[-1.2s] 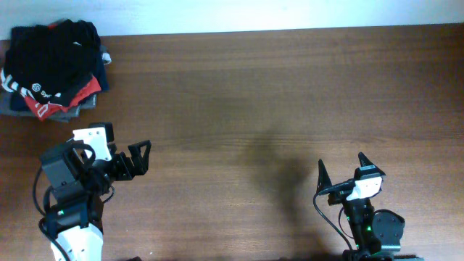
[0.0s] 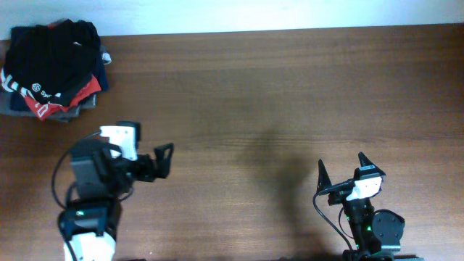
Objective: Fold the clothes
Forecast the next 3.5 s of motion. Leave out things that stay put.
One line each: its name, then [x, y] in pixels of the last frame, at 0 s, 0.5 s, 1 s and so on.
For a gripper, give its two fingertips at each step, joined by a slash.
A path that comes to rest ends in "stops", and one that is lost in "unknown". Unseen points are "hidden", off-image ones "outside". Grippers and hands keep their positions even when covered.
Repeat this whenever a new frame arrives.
robot's left gripper: [138, 145]/[171, 147] [136, 164]/[172, 163] [136, 171]/[172, 173] [132, 167]/[170, 171] [126, 168]/[164, 170] stops

